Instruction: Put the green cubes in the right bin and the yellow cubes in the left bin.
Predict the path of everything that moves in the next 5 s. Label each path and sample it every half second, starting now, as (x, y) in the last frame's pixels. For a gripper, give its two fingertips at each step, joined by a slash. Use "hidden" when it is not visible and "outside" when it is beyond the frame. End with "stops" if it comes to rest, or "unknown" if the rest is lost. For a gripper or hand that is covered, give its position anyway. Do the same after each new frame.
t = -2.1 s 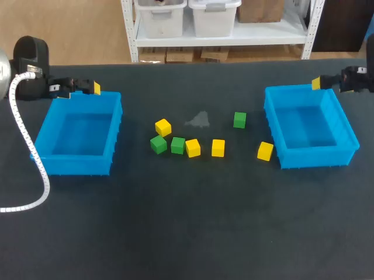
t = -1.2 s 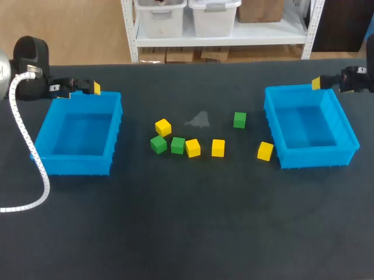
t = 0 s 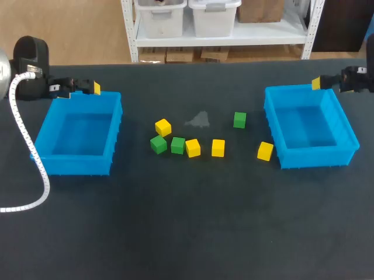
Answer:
green cube: (240, 120) (240, 120) (240, 120) (240, 120) (240, 120) (240, 120) hidden hidden (254, 92) (277, 84) (297, 118)
robot's right gripper: (315, 86)/(340, 88) (314, 86)/(340, 88) (281, 82)/(307, 70) (257, 93)/(278, 70) (248, 107)/(260, 82) (242, 118)/(253, 95) (239, 127)/(250, 105) (244, 127)/(248, 119) (249, 96)/(255, 87) (292, 79)/(302, 73) (299, 93)/(315, 84)

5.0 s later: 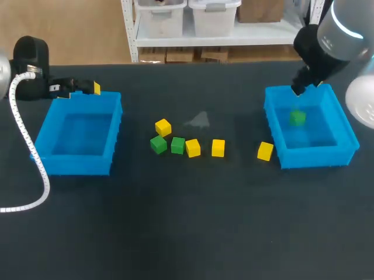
green cube: (178, 146) (178, 146) (178, 146) (178, 146) (178, 146) (178, 146) (178, 144) (186, 122) (228, 89) (273, 77) hidden
robot's right gripper: (299, 93)/(315, 84) (259, 83)/(284, 60) (210, 113)/(221, 84) (185, 129)/(196, 102) (176, 145)/(186, 120) (171, 158)/(181, 132) (178, 155)/(183, 142) (180, 134)/(184, 125) (228, 84)/(236, 77) (292, 89)/(302, 85) (273, 86)/(295, 71)

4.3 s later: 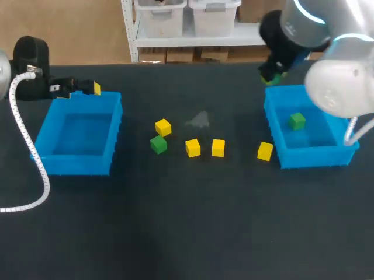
green cube: (273, 77) hidden hidden hidden hidden hidden hidden hidden hidden (289, 107) (289, 107)
green cube: (158, 145) (158, 145) (158, 145) (158, 145) (158, 145) (158, 145) (159, 145) (162, 137) (210, 104) (259, 71) (311, 82)
robot's right gripper: (270, 81)/(280, 76) (291, 91)/(307, 83) (238, 90)/(261, 67) (180, 117)/(198, 91) (156, 134)/(179, 112) (145, 150)/(170, 130) (147, 158)/(168, 142) (157, 142)/(166, 136) (181, 99)/(191, 93) (250, 73)/(262, 70) (302, 84)/(314, 83)

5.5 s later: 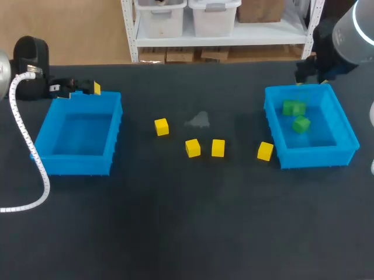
green cube: (299, 109) (294, 115) (290, 120) (288, 124) stops
yellow cube: (162, 127) (162, 127) (162, 127) (162, 127) (162, 127) (162, 127) (162, 127) (162, 127) (162, 127) (151, 98) (110, 87)
robot's left gripper: (69, 95)/(97, 91) (69, 95)/(97, 91) (86, 68)/(113, 73) (138, 66)/(158, 84) (158, 92)/(169, 114) (156, 112)/(167, 133) (154, 120)/(165, 141) (156, 117)/(167, 139) (160, 124)/(166, 134) (154, 99)/(159, 106) (107, 84)/(115, 91)
robot's right gripper: (301, 83)/(319, 81) (292, 84)/(326, 81) stops

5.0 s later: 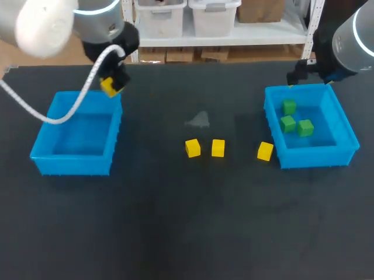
yellow cube: (110, 87) (70, 121) (71, 130) (73, 140) (74, 144) stops
yellow cube: (193, 148) (193, 148) (193, 148) (193, 148) (193, 148) (193, 148) (192, 147) (165, 133) (122, 111) hidden hidden
robot's left gripper: (107, 84)/(115, 91) (65, 115)/(76, 123) (90, 91)/(111, 113) (154, 93)/(164, 118) (171, 117)/(181, 139) (188, 131)/(197, 153) (186, 140)/(194, 157) (181, 128)/(186, 135) (124, 94)/(132, 101) (67, 126)/(78, 132) (90, 97)/(113, 118)

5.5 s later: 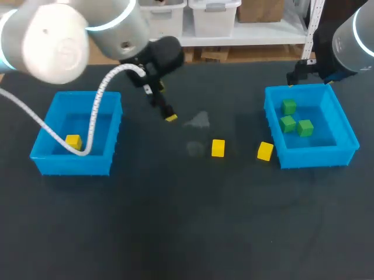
yellow cube: (218, 148) (218, 148) (218, 148) (218, 148) (219, 148) (220, 132) (177, 94) (102, 93) (96, 116) (90, 139) (87, 152)
robot's left gripper: (161, 92)/(171, 118) (194, 107)/(190, 135) (208, 122)/(206, 147) (212, 132)/(210, 157) (212, 136)/(212, 159) (217, 131)/(218, 140) (175, 94)/(180, 102) (97, 92)/(106, 99) (60, 117)/(78, 130) (123, 84)/(139, 109) (205, 83)/(213, 111)

